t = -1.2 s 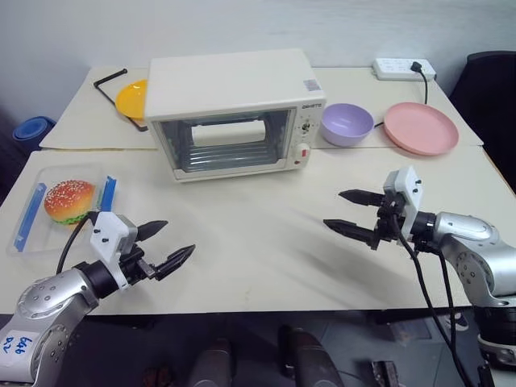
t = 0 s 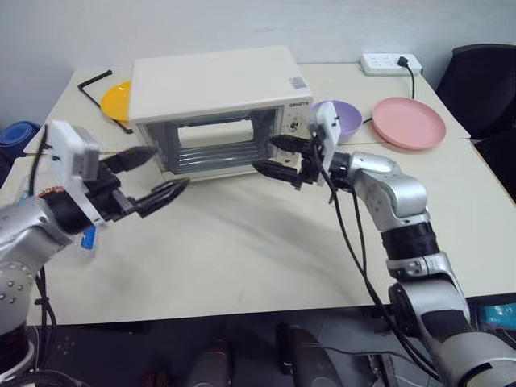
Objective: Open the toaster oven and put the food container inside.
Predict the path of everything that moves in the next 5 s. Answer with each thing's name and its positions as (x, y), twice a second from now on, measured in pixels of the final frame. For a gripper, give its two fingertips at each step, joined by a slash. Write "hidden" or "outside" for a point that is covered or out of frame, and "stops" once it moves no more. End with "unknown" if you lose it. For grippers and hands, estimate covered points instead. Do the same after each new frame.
glass toaster oven door: (212, 142) (213, 147) (213, 157) (213, 168) (218, 183) (223, 207) (223, 208) (224, 209) (222, 209) (223, 210) (227, 209)
clear food container with blue latches: (50, 214) (47, 218) (45, 221) (43, 223) (51, 217) (50, 218) (51, 217) (54, 217) (51, 218) (61, 217) (107, 212)
toy hamburger: (56, 208) (53, 212) (51, 214) (48, 216) (57, 209) (55, 209) (55, 209) (59, 208) (57, 209) (66, 207) (115, 208)
left gripper: (157, 149)/(190, 180) (129, 124)/(164, 153) (141, 131)/(165, 148) (164, 144)/(173, 147) (177, 172)/(181, 177) (170, 219)/(178, 224) (122, 230)/(146, 234) (36, 261)/(69, 249) (13, 248)/(34, 244) (46, 230)/(50, 233) (81, 209)/(86, 211)
right gripper: (268, 139)/(251, 164) (244, 139)/(234, 170) (238, 155)/(231, 189) (236, 173)/(231, 209) (294, 192)/(285, 225) (314, 191)/(305, 226) (298, 176)/(293, 213) (282, 179)/(281, 215) (280, 182)/(278, 217) (287, 184)/(281, 218) (304, 187)/(295, 218)

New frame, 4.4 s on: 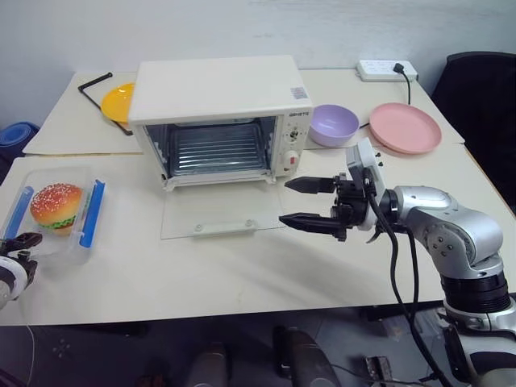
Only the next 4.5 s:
clear food container with blue latches: (52, 218) (98, 213) (144, 209) (193, 195) (208, 190) (223, 185) (223, 171) (224, 155) (220, 142) (221, 143)
toy hamburger: (56, 207) (105, 208) (154, 208) (202, 198) (218, 190) (235, 181) (235, 171) (236, 158) (229, 137) (231, 135)
left gripper: (39, 235)/(43, 237) (74, 213)/(78, 216) (109, 192)/(114, 194) (146, 168)/(151, 171) (148, 155)/(155, 157) (150, 141)/(160, 143) (169, 169)/(176, 172) (193, 186)/(197, 190) (190, 168)/(197, 179) (138, 177)/(156, 204)
right gripper: (284, 184)/(278, 219) (301, 186)/(292, 218) (317, 189)/(306, 217) (330, 191)/(316, 218) (322, 196)/(311, 222) (314, 200)/(305, 225) (280, 198)/(275, 211) (248, 189)/(246, 193) (259, 182)/(256, 185) (290, 231)/(288, 234)

